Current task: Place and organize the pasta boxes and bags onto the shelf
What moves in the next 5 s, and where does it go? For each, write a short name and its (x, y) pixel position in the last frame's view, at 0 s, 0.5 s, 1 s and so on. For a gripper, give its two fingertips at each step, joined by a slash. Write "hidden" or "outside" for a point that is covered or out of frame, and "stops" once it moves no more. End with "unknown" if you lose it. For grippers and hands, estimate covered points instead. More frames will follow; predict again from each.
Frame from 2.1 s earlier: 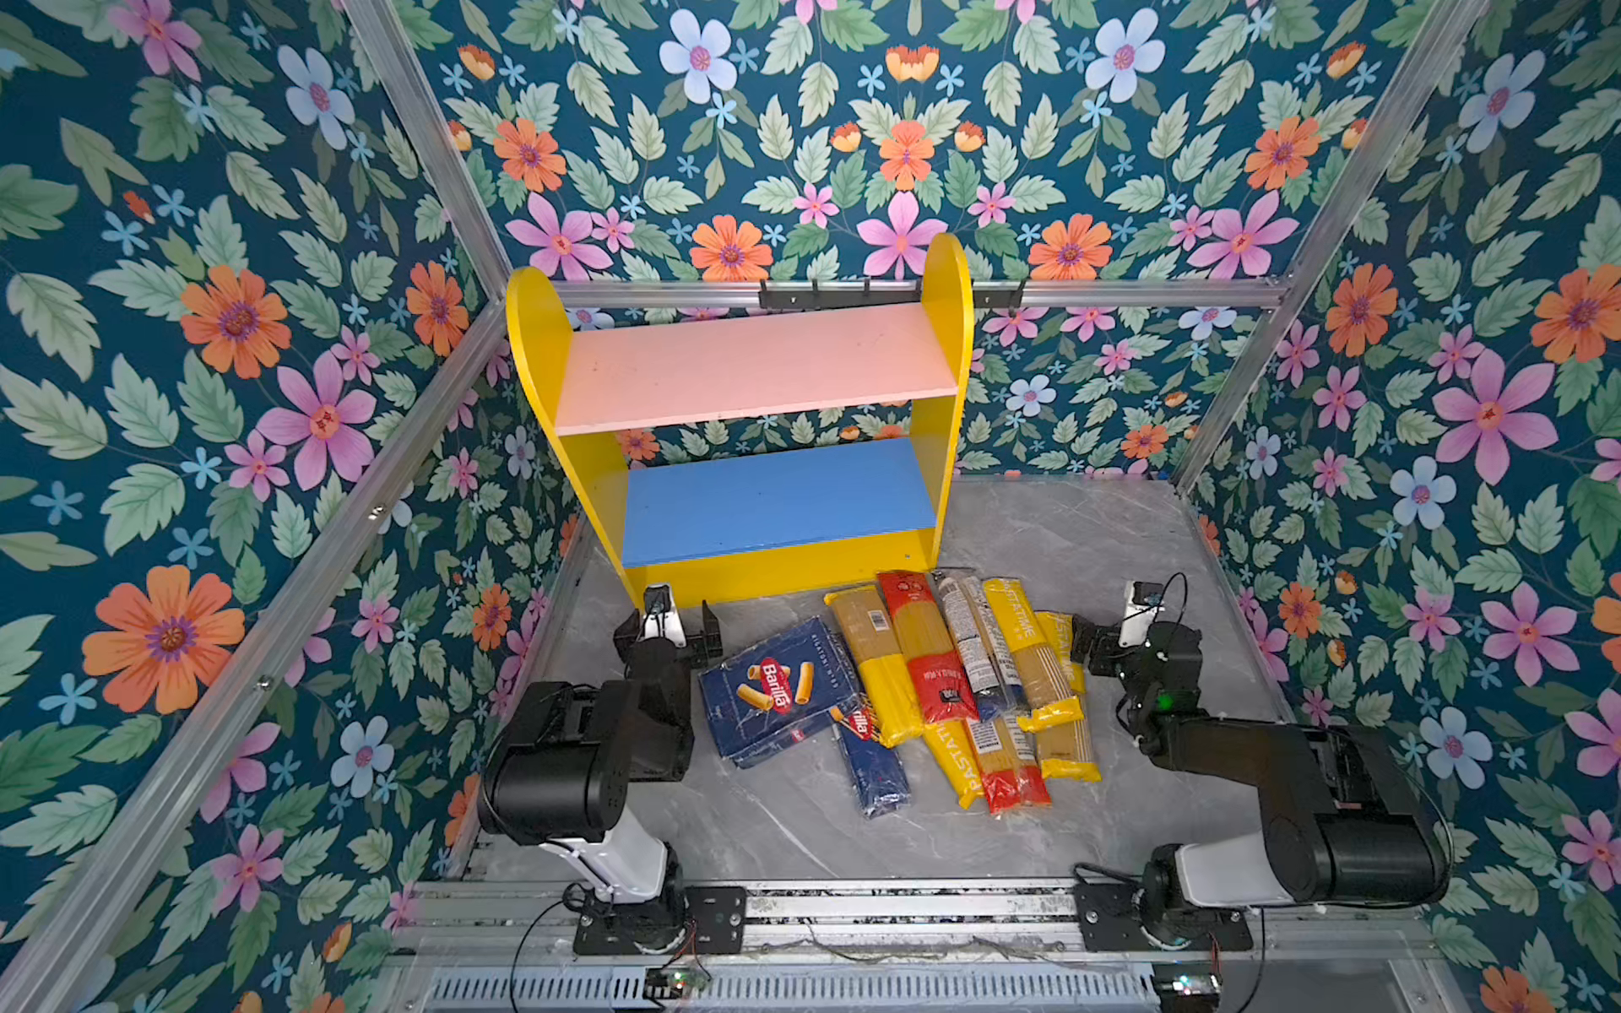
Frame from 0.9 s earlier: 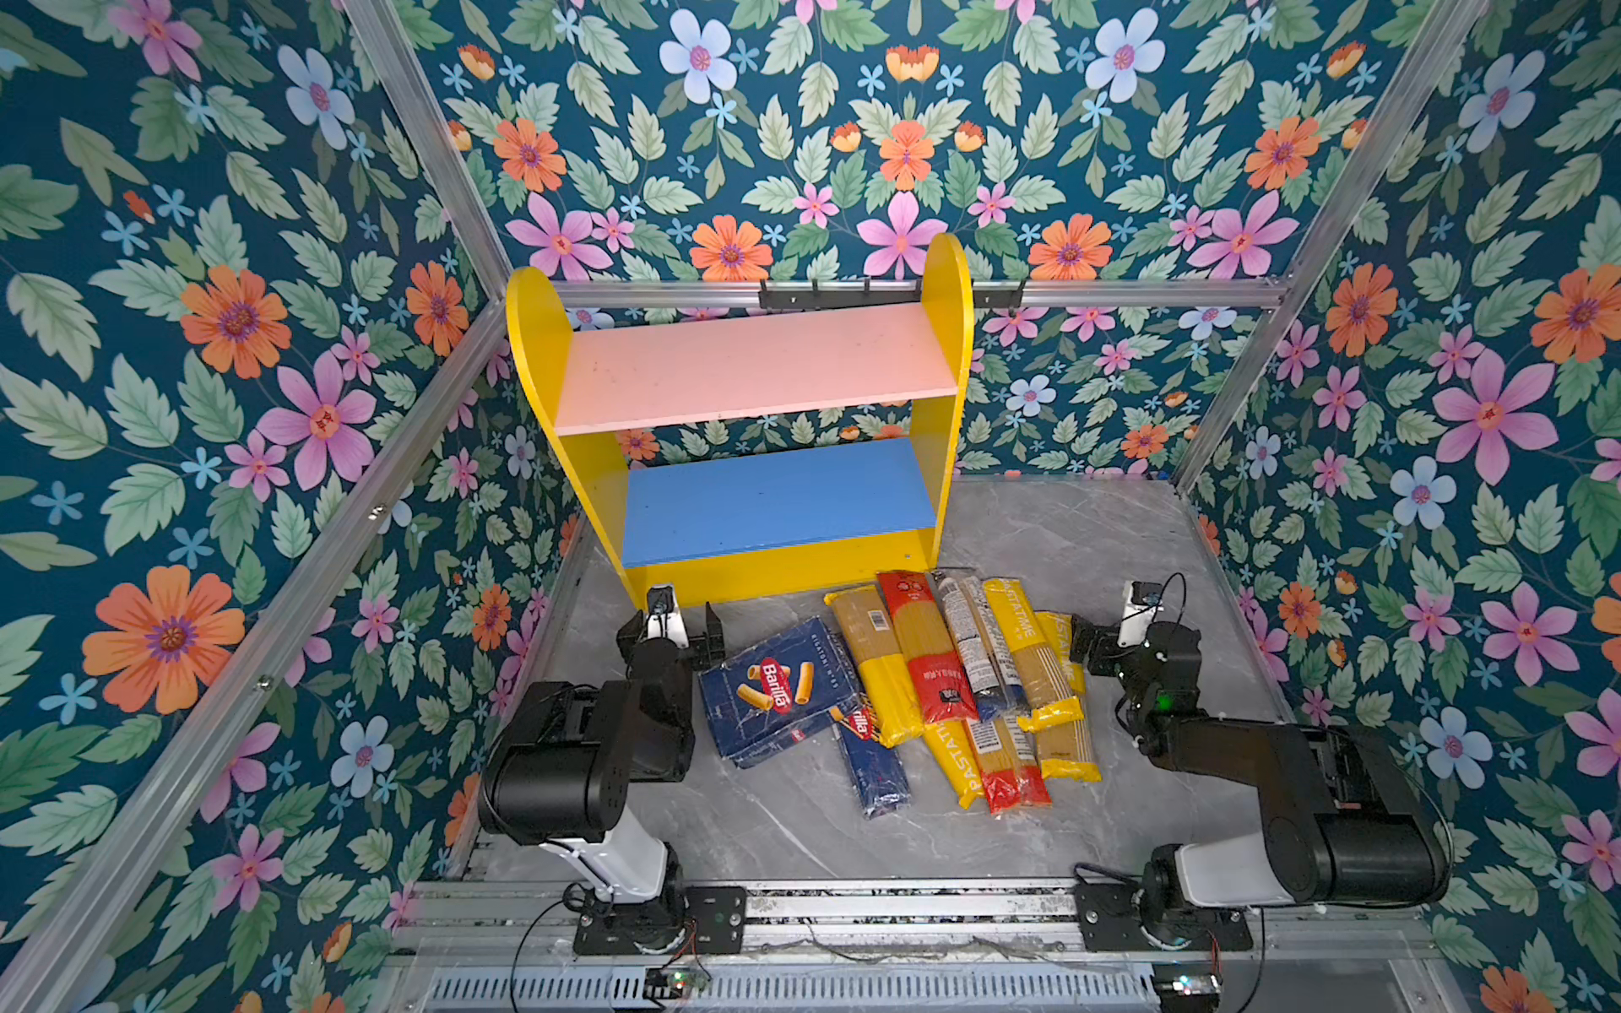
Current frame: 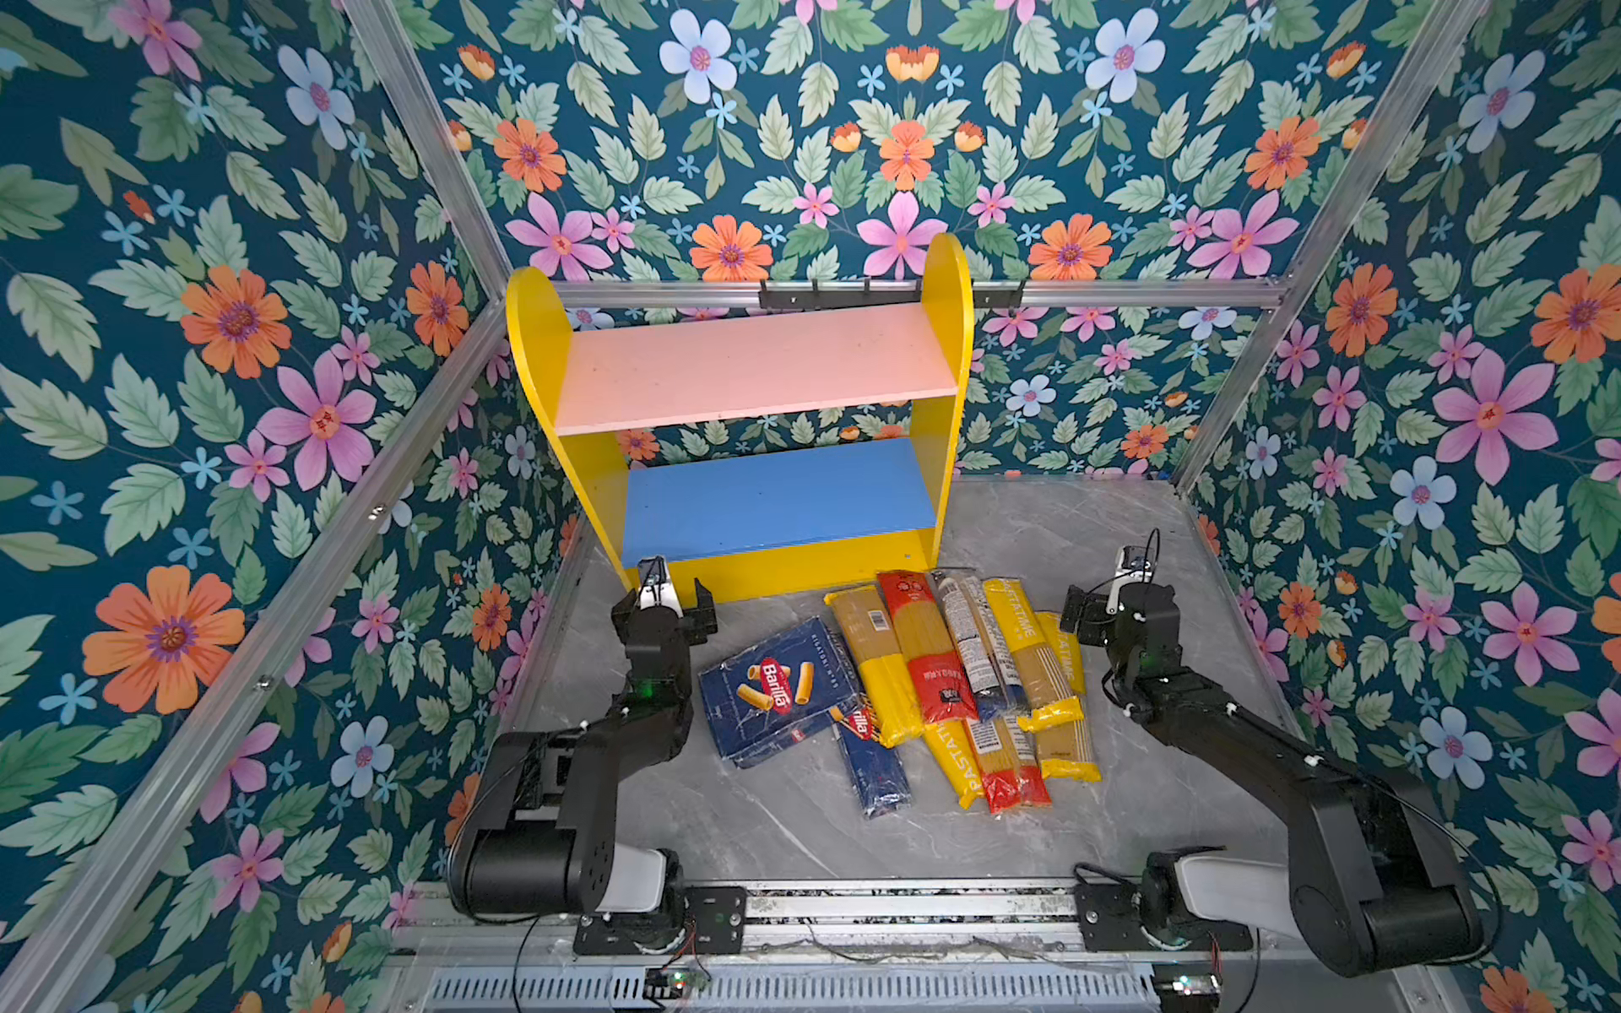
wide blue Barilla pasta box: (778, 689) (778, 689) (778, 689) (778, 689) (778, 689) (777, 690) (773, 691) (776, 686) (792, 673) (812, 661) (831, 655)
robot's left gripper: (632, 591)/(691, 581) (665, 606)/(728, 588) (671, 652)/(734, 630) (673, 692)/(733, 664) (684, 716)/(735, 681) (699, 721)/(745, 686) (711, 719)/(755, 686) (711, 718)/(755, 685) (699, 691)/(748, 662) (713, 709)/(760, 680) (724, 697)/(768, 671)
robot's right gripper: (1076, 589)/(1141, 599) (1063, 585)/(1124, 602) (945, 634)/(1004, 629) (856, 639)/(908, 633) (817, 652)/(863, 649) (798, 661)/(842, 662) (790, 662)/(830, 668) (797, 667)/(819, 673) (825, 641)/(841, 650) (843, 639)/(858, 648) (869, 626)/(879, 640)

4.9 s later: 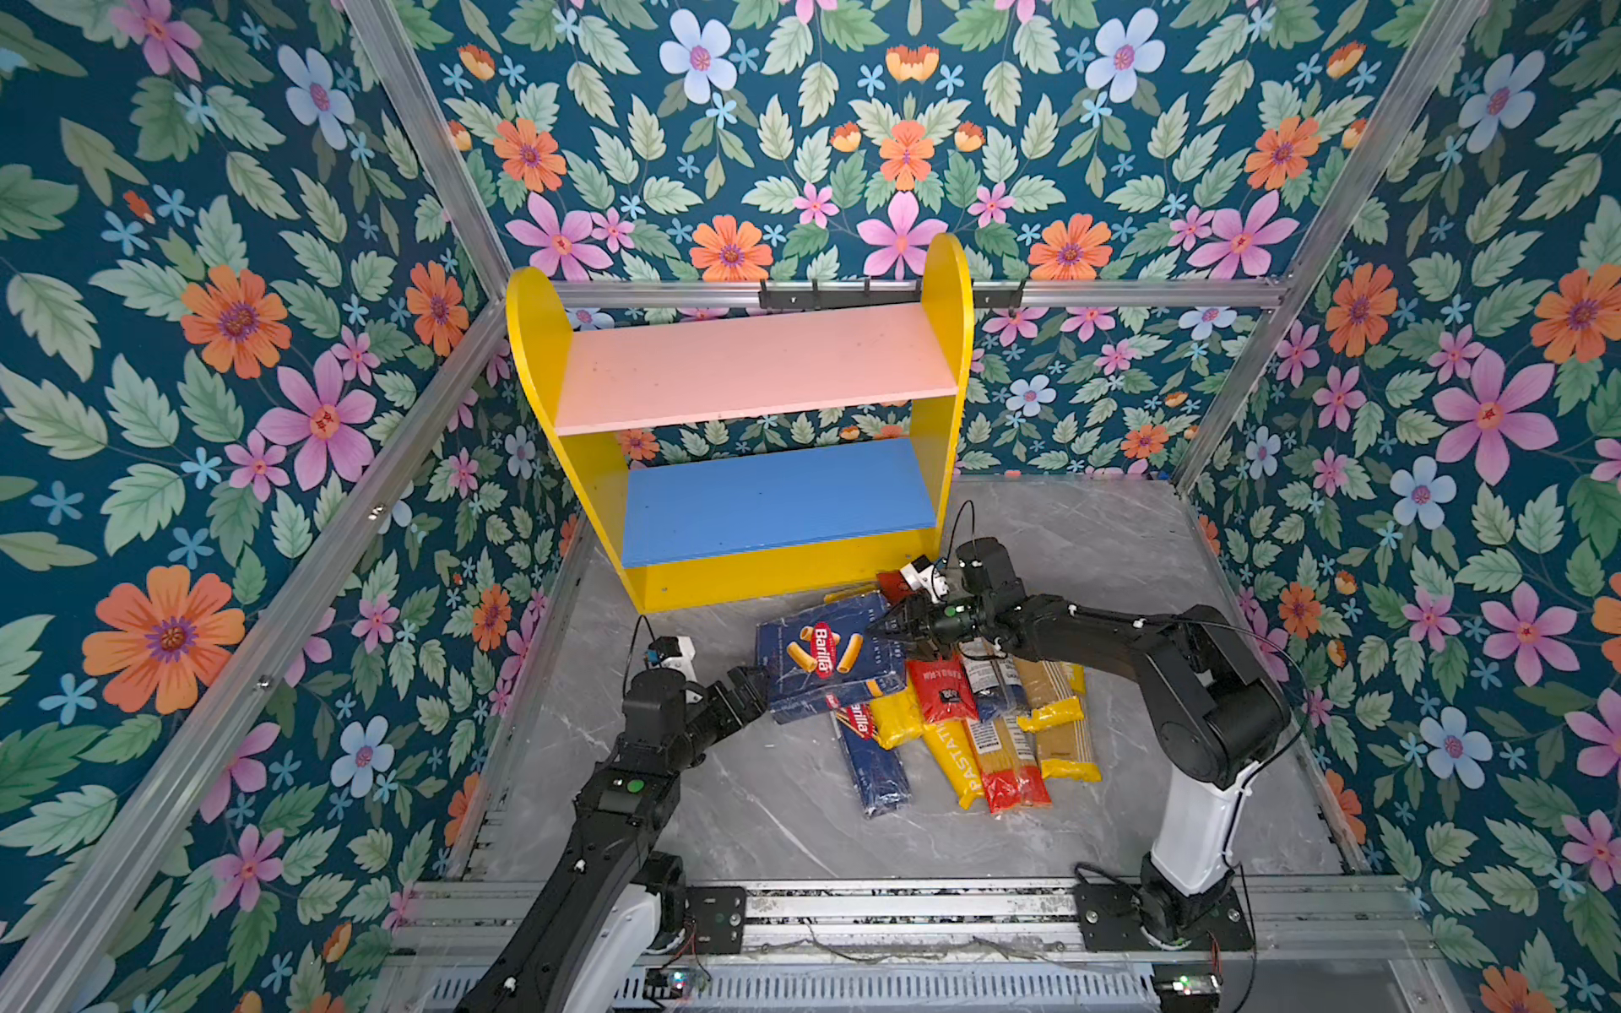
wide blue Barilla pasta box: (831, 656) (830, 650) (828, 644) (824, 641) (810, 632) (809, 627) (810, 621) (809, 556) (821, 503) (834, 488) (858, 477)
robot's left gripper: (722, 697)/(767, 671) (733, 684)/(772, 659) (751, 667)/(781, 647) (761, 665)/(785, 646) (768, 653)/(785, 636) (770, 646)/(780, 636) (767, 635)/(777, 624) (768, 570)/(777, 557) (782, 511)/(791, 496) (790, 491)/(798, 475) (816, 480)/(829, 451)
robot's right gripper: (867, 628)/(878, 641) (870, 614)/(878, 627) (872, 619)/(878, 632) (871, 616)/(877, 629) (855, 610)/(860, 623) (850, 606)/(859, 629) (898, 584)/(911, 612) (933, 613)/(962, 629) (950, 615)/(985, 630) (961, 605)/(997, 623) (971, 600)/(1006, 619)

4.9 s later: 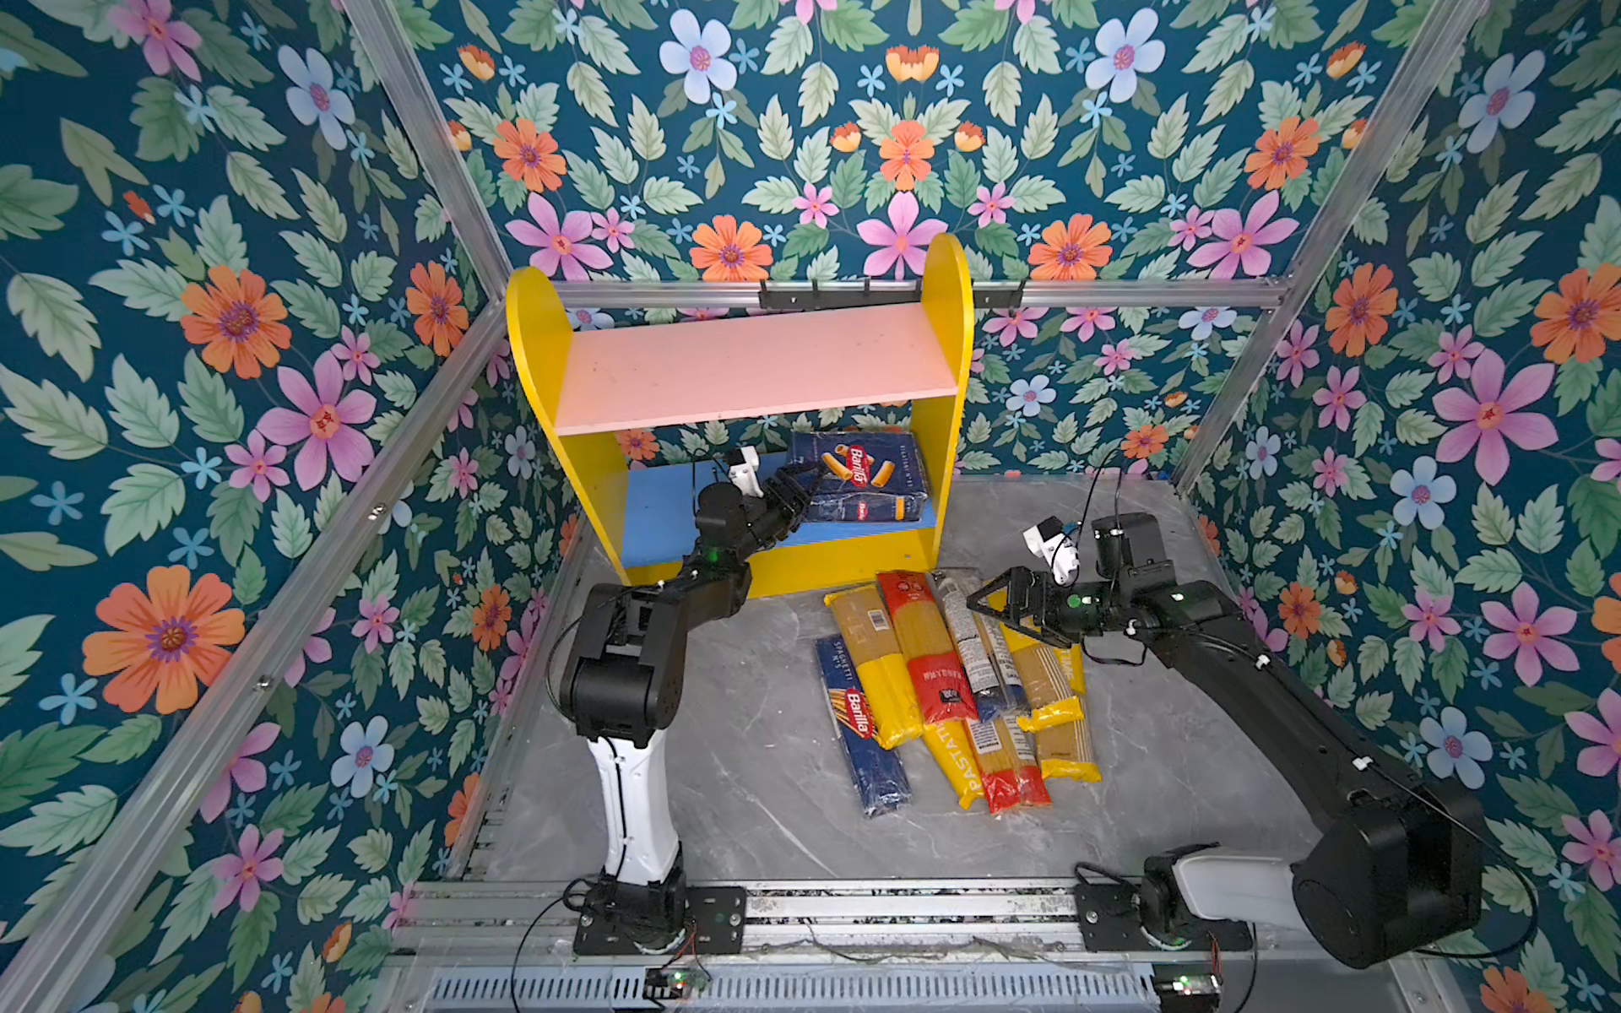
robot's left gripper: (811, 482)/(820, 461) (803, 489)/(825, 459) (777, 504)/(813, 476) (760, 514)/(803, 488) (790, 499)/(825, 481) (795, 499)/(840, 477) (754, 545)/(812, 526) (765, 680)/(828, 667) (825, 749)/(892, 748) (848, 774)/(914, 777) (837, 768)/(889, 768)
robot's right gripper: (969, 600)/(1005, 620) (974, 599)/(1010, 617) (977, 597)/(1014, 615) (980, 595)/(1019, 613) (981, 602)/(1020, 621) (984, 605)/(1025, 624) (974, 630)/(1024, 642) (978, 676)/(1036, 684) (994, 700)/(1053, 710) stops

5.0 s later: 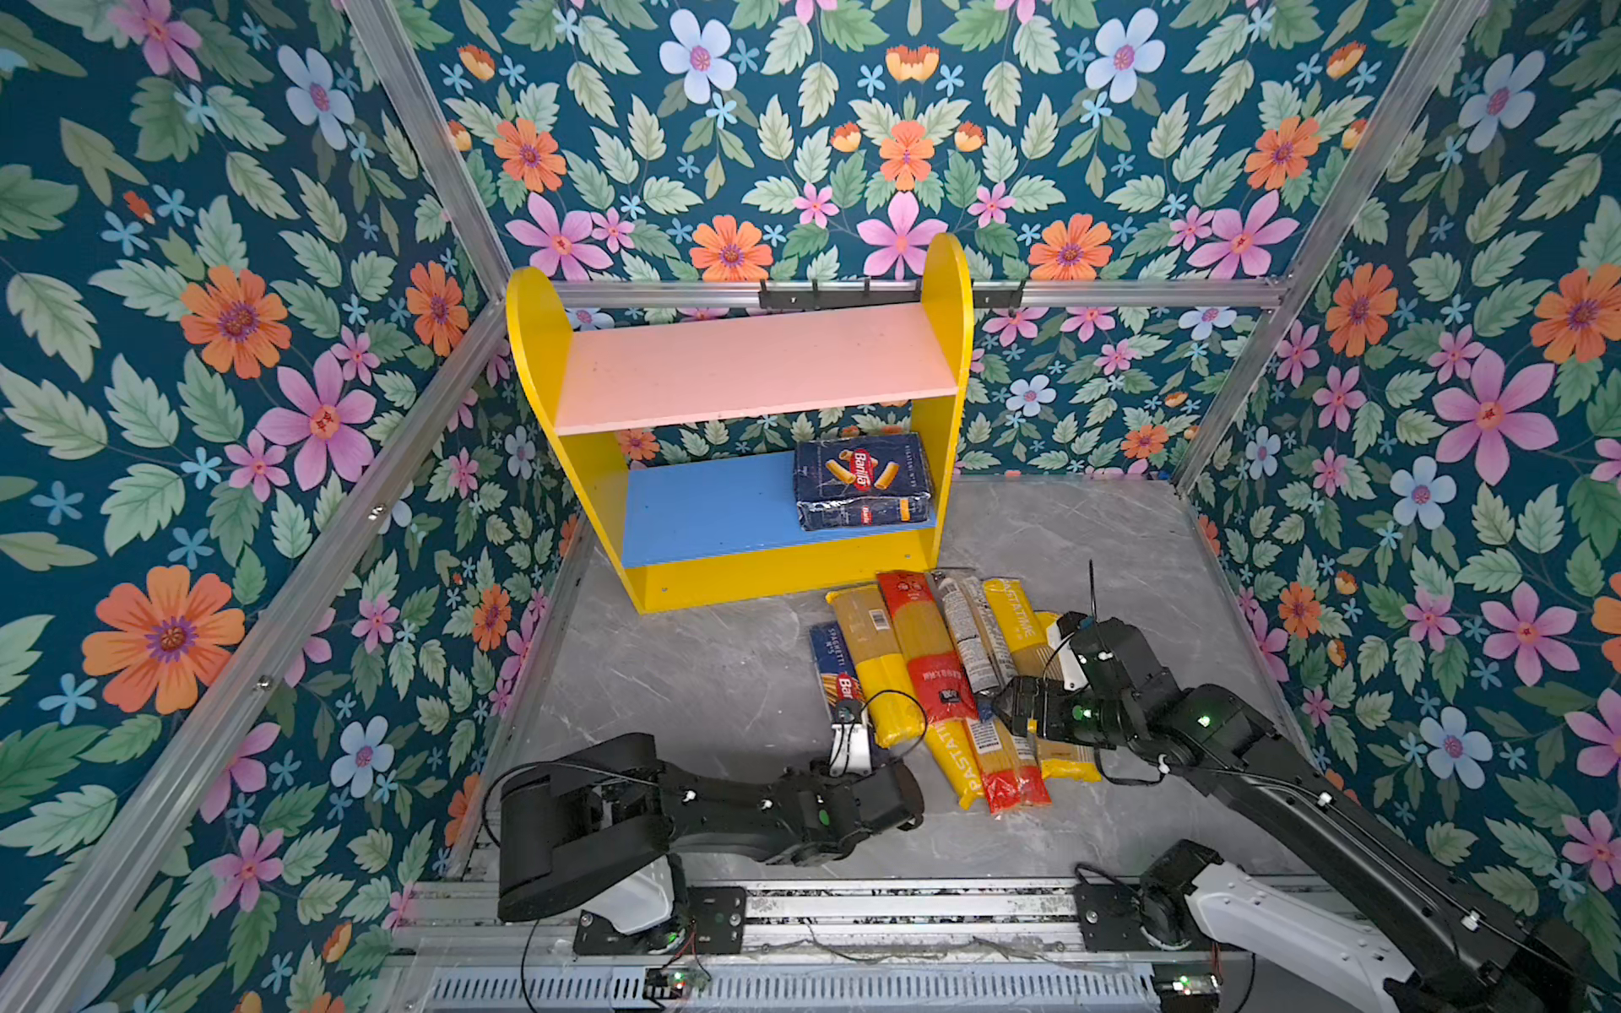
narrow blue Barilla spaghetti pack: (846, 707) (816, 694) (810, 693) (815, 694) (814, 690) (798, 704) (785, 696) (775, 679) (757, 652) (744, 603) (730, 547)
robot's left gripper: (837, 768)/(889, 768) (770, 759)/(824, 747) (764, 756)/(826, 748) (777, 750)/(839, 749) (789, 746)/(820, 745) (783, 755)/(807, 754) (767, 755)/(792, 754) (757, 738)/(783, 737) (737, 722)/(764, 721) (737, 688)/(764, 687) (717, 621)/(743, 616)
robot's right gripper: (992, 705)/(1051, 714) (979, 701)/(1038, 710) (972, 696)/(1030, 703) (975, 696)/(1033, 704) (979, 696)/(1038, 705) (980, 692)/(1038, 701) (974, 683)/(1032, 692) (970, 675)/(1027, 683) (968, 669)/(1025, 677) stops

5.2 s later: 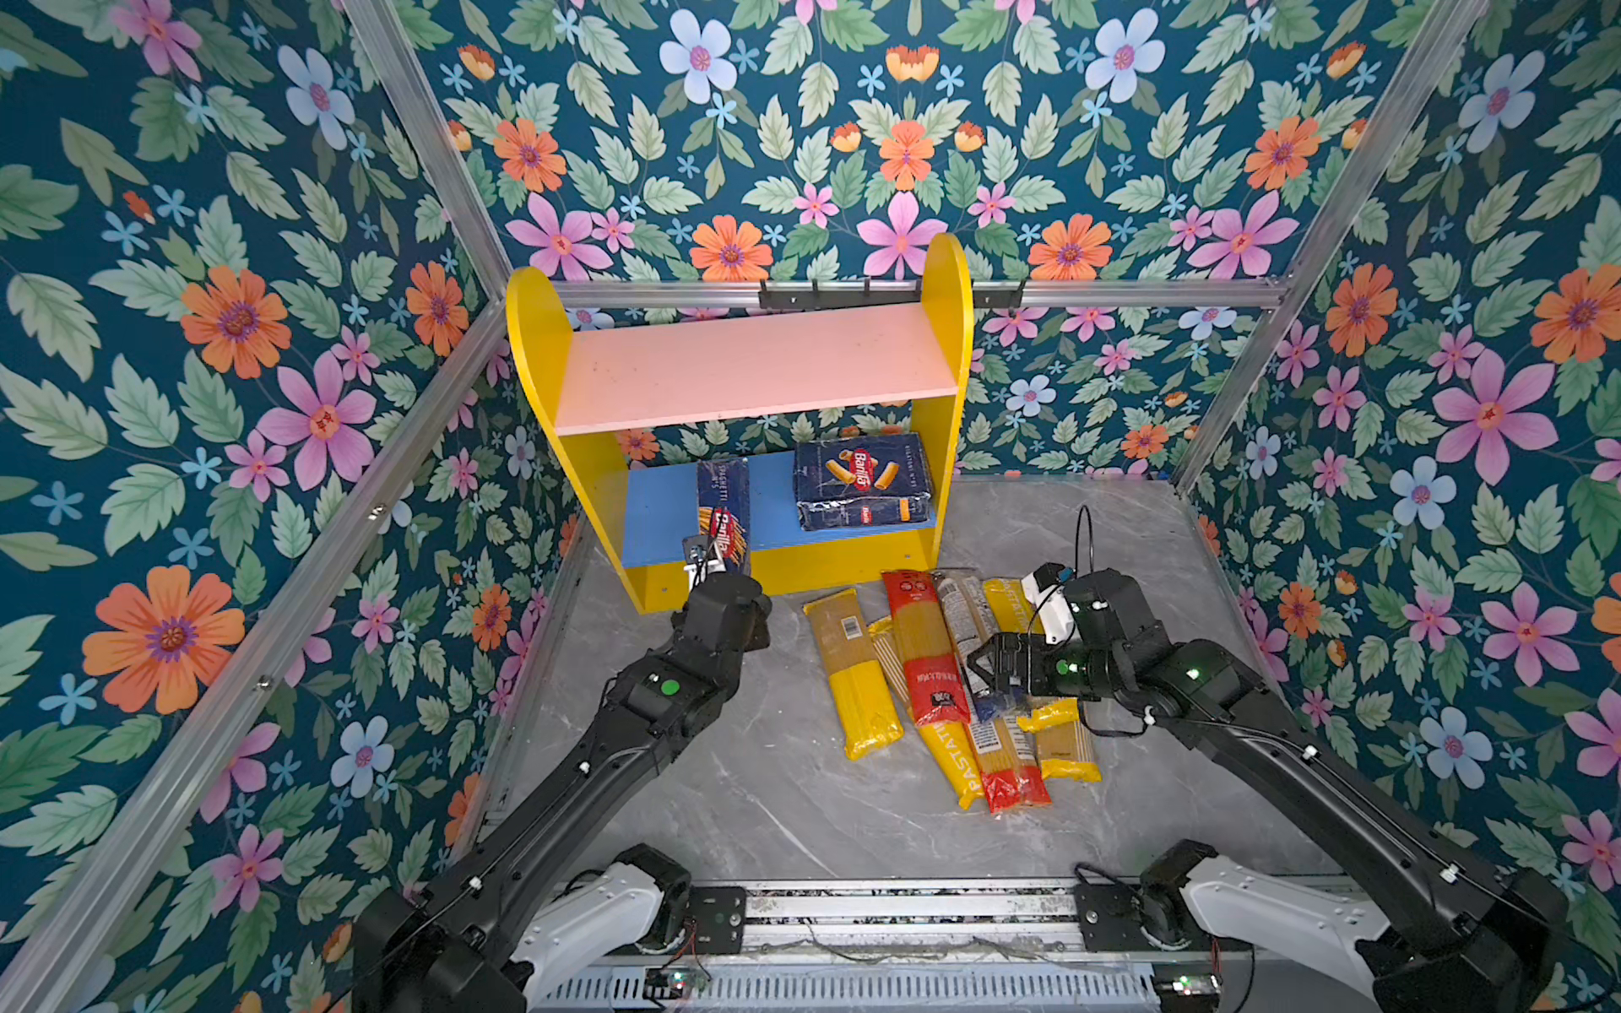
narrow blue Barilla spaghetti pack: (724, 527) (731, 506) (751, 498) stops
robot's left gripper: (716, 597)/(742, 592) (727, 553)/(750, 548) (743, 539)/(764, 533) (746, 532)/(777, 522) (741, 516)/(796, 499) (758, 597)/(822, 587) (787, 712)/(849, 706) (822, 730)/(884, 723) (843, 727)/(905, 720) (839, 719)/(895, 711) (829, 720)/(875, 710)
robot's right gripper: (970, 660)/(1026, 664) (983, 644)/(1038, 652) (983, 634)/(1039, 643) (984, 634)/(1040, 643) (987, 636)/(1044, 645) (990, 654)/(1054, 658) (981, 688)/(1048, 688) (995, 704)/(1063, 705) (1004, 709)/(1071, 708) stops

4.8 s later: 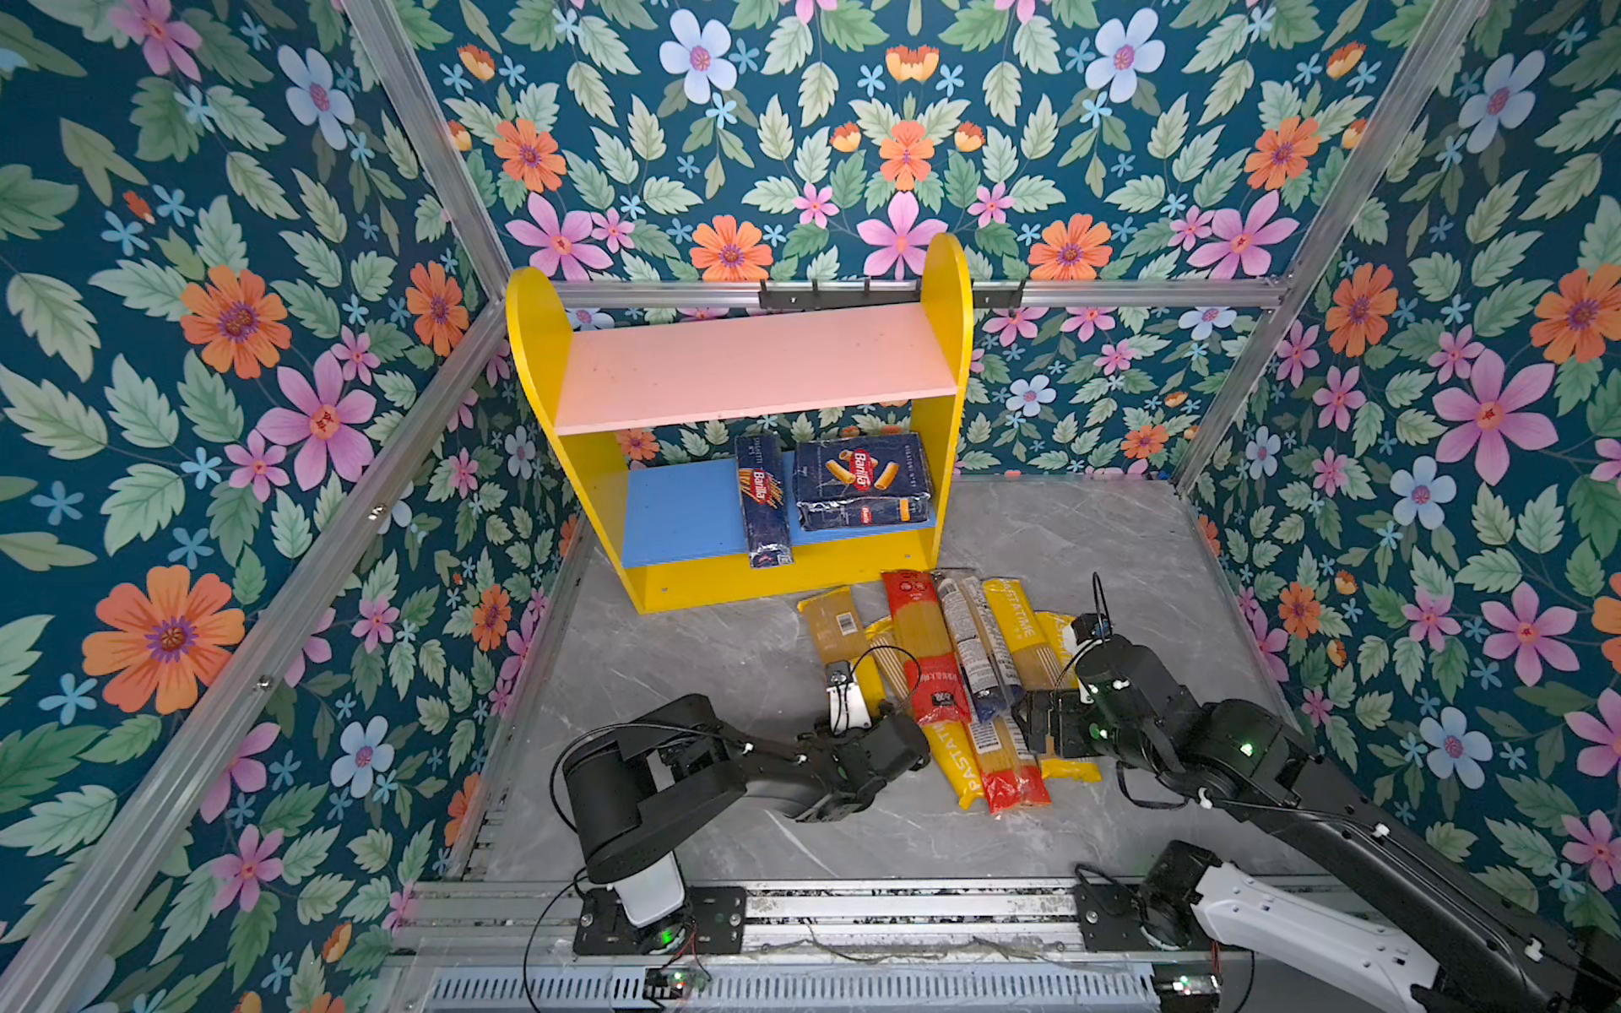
yellow spaghetti bag: (848, 671) (846, 669) (841, 669) (820, 683) (794, 702) (762, 714) (746, 702) (720, 679) (702, 639) (699, 596) (679, 565)
robot's left gripper: (835, 721)/(876, 712) (828, 717)/(885, 708) (816, 717)/(860, 712) (814, 724)/(838, 720) (779, 748)/(804, 745) (744, 761)/(772, 757) (728, 754)/(757, 750) (707, 733)/(737, 727) (693, 701)/(725, 695) (683, 651)/(714, 645) (679, 601)/(707, 595)
robot's right gripper: (1013, 711)/(1081, 708) (1011, 714)/(1079, 711) (1009, 715)/(1076, 711) (1006, 709)/(1074, 705) (979, 688)/(1045, 683) (952, 665)/(1016, 657) (940, 658)/(1004, 647) (940, 649)/(1004, 637) (949, 632)/(1012, 624) (964, 621)/(1026, 614) (984, 611)/(1045, 610)

